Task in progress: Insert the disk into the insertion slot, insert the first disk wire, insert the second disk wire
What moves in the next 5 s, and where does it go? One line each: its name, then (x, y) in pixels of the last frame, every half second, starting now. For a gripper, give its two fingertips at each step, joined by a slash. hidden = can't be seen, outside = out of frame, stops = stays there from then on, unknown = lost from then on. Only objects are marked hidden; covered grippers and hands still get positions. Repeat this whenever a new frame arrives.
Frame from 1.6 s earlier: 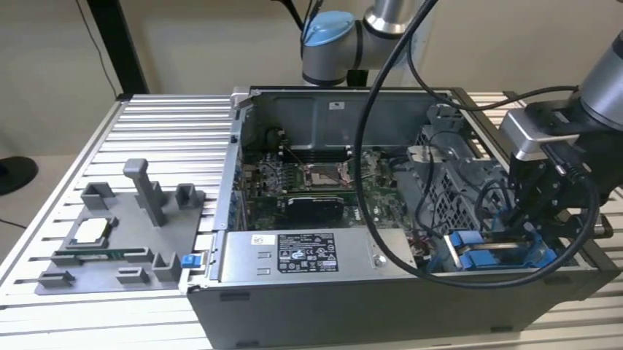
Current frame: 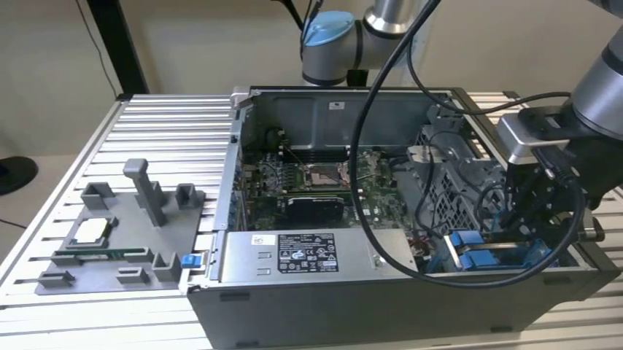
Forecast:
gripper: (508, 230)/(508, 230) (508, 230)/(508, 230) (508, 230)/(508, 230) (508, 230)/(508, 230) (511, 227)/(511, 227) (520, 215)/(520, 215) (529, 204)/(529, 204) (530, 203)/(530, 203) (520, 168)/(560, 229) (533, 168)/(575, 228) (540, 170)/(582, 231)

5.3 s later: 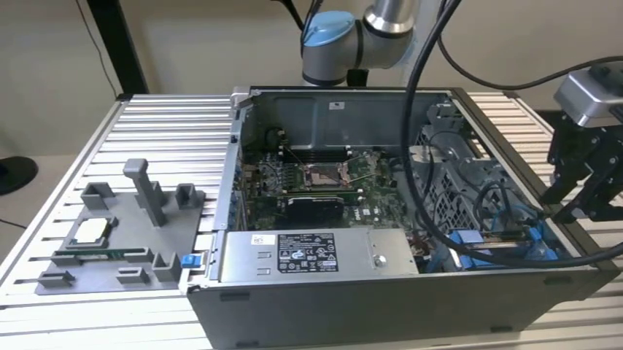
gripper: (540, 172)/(582, 234) (541, 172)/(583, 234) (539, 173)/(582, 234) (535, 174)/(580, 235) (532, 175)/(576, 235) (530, 172)/(572, 233) (528, 171)/(569, 232) (541, 204)/(541, 204) (549, 193)/(549, 193) (549, 184)/(549, 184) (536, 184)/(536, 184)

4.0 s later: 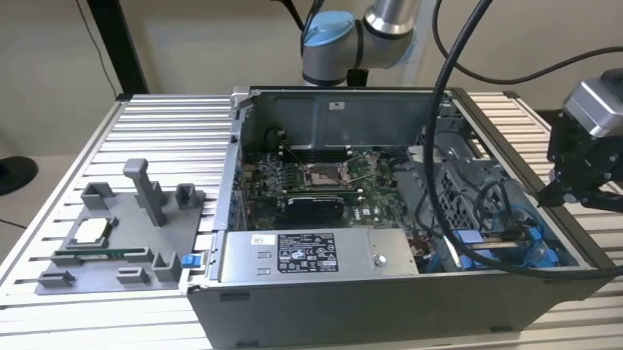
black disk power cable: (491, 201) (489, 200) (488, 199) (487, 197) (485, 196) (482, 196) (479, 196) (478, 197) (478, 199) (478, 202) (480, 205)
gripper: (549, 193)/(549, 193) (549, 184)/(549, 184) (536, 184)/(536, 184) (520, 185)/(520, 185) (508, 185)/(508, 185) (496, 186)/(496, 186) (491, 187)/(491, 187) (490, 189)/(490, 189) (490, 193)/(490, 193) (491, 198)/(491, 198) (495, 207)/(495, 207)

